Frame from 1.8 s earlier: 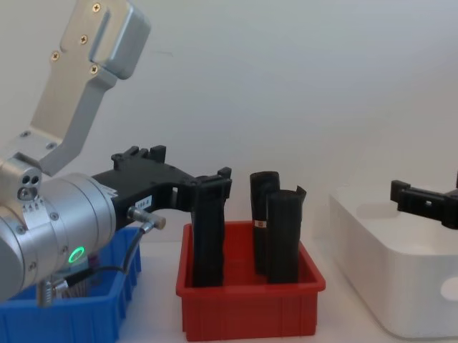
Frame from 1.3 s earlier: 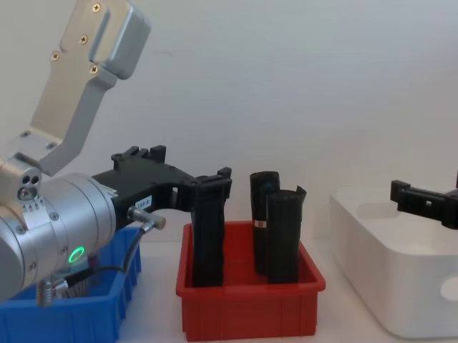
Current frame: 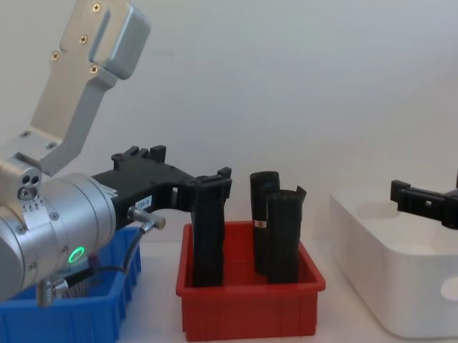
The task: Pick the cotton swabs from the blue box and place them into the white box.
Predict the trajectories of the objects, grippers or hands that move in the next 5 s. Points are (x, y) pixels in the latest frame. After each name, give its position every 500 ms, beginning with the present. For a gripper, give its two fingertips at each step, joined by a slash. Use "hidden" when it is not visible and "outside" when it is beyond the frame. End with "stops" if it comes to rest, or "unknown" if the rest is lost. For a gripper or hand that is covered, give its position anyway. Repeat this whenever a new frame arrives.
clear swab jar with light blue lid: (69, 282) (69, 282) (69, 282) (69, 282) (69, 282) (69, 282) (69, 282) (69, 282) (71, 281) (78, 263) (107, 219)
left gripper: (226, 179)/(160, 155) (218, 174)/(153, 153) (193, 176)/(133, 160) (152, 194)/(94, 184) (125, 213)/(68, 205) (109, 231)/(54, 224) (99, 246)/(46, 240) (98, 255)/(52, 251) (93, 259)/(61, 257) (102, 232)/(69, 230) (131, 187)/(99, 185)

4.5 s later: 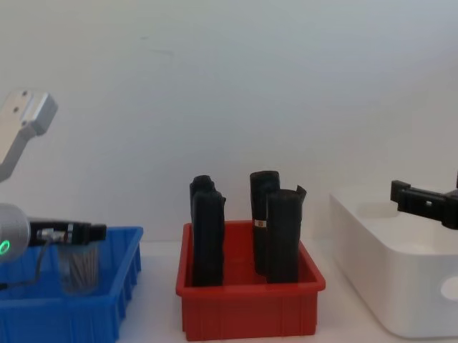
clear swab jar with light blue lid: (78, 263) (107, 219) (139, 181) (179, 172) (203, 167) (210, 165) stops
left gripper: (102, 232)/(69, 230) (131, 187)/(99, 185) (163, 149)/(131, 147) (202, 137)/(174, 138) (226, 131)/(199, 133) (233, 128)/(207, 131) stops
right gripper: (396, 191)/(457, 181) (396, 191)/(457, 181) (396, 191)/(457, 181) (396, 191)/(457, 181) (387, 190)/(451, 179) (349, 190)/(413, 175) (304, 192)/(365, 174) (268, 192)/(327, 174) (235, 190)/(292, 172) (203, 187)/(259, 170) (186, 184)/(237, 169)

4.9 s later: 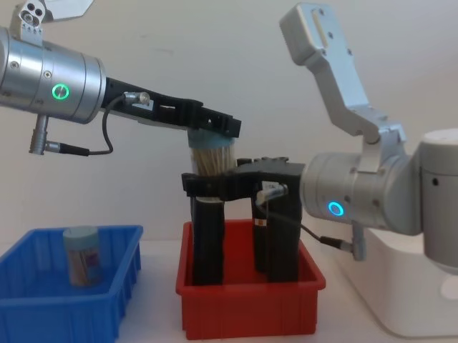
clear swab jar with light blue lid: (213, 164) (213, 164) (217, 164) (221, 164) (249, 161) (302, 151) (348, 153) (384, 165) (419, 177) (437, 218) (450, 266)
left gripper: (236, 128)/(210, 130) (236, 128)/(210, 130) (239, 128)/(203, 128) (242, 129)/(197, 126) stops
right gripper: (187, 184)/(242, 168) (184, 184)/(218, 172) (189, 184)/(222, 172) (193, 183)/(226, 172) (220, 181)/(252, 171) (272, 172)/(306, 163) (317, 173)/(353, 166) (353, 184)/(389, 177) (389, 194)/(424, 188) (388, 199)/(431, 194) (378, 202)/(430, 199)

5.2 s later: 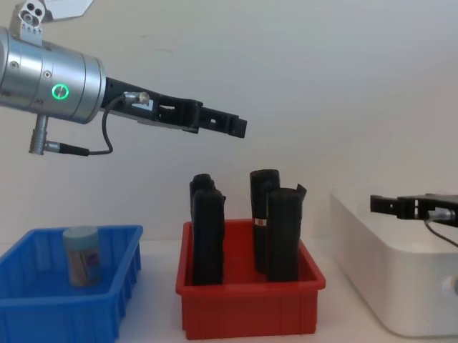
left gripper: (243, 129)/(195, 126) (243, 129)/(195, 126) (240, 137)/(192, 131) (235, 162)/(182, 146) (230, 173)/(172, 152) (228, 178)/(165, 155) (226, 179)/(160, 155) stops
right gripper: (374, 204)/(430, 201) (379, 183)/(437, 181) (384, 182)/(442, 179) (392, 187)/(453, 182) (395, 190)/(457, 181) (396, 191)/(457, 181) (396, 190)/(457, 181) (372, 196)/(430, 185) (341, 204)/(395, 190) (311, 212)/(359, 194) (283, 219)/(327, 202)

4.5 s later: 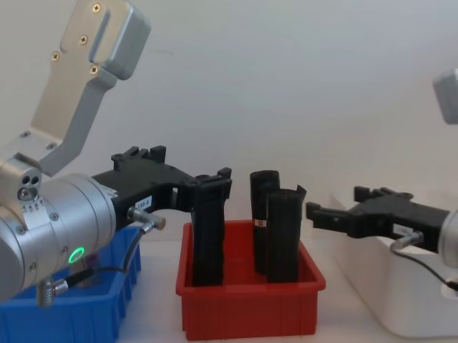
black roll of bags: (283, 248) (283, 248) (283, 248) (278, 242) (286, 202) (324, 169) (381, 155) (433, 163) (437, 254) stops
right gripper: (311, 212)/(359, 194) (283, 219)/(327, 202) (255, 226)/(295, 210) (256, 220)/(281, 208) (268, 173)/(294, 164) (307, 137)/(335, 130) (364, 120)/(394, 116) (417, 129)/(449, 124) (417, 139)/(457, 136) (414, 141)/(457, 138) (412, 142)/(457, 139)

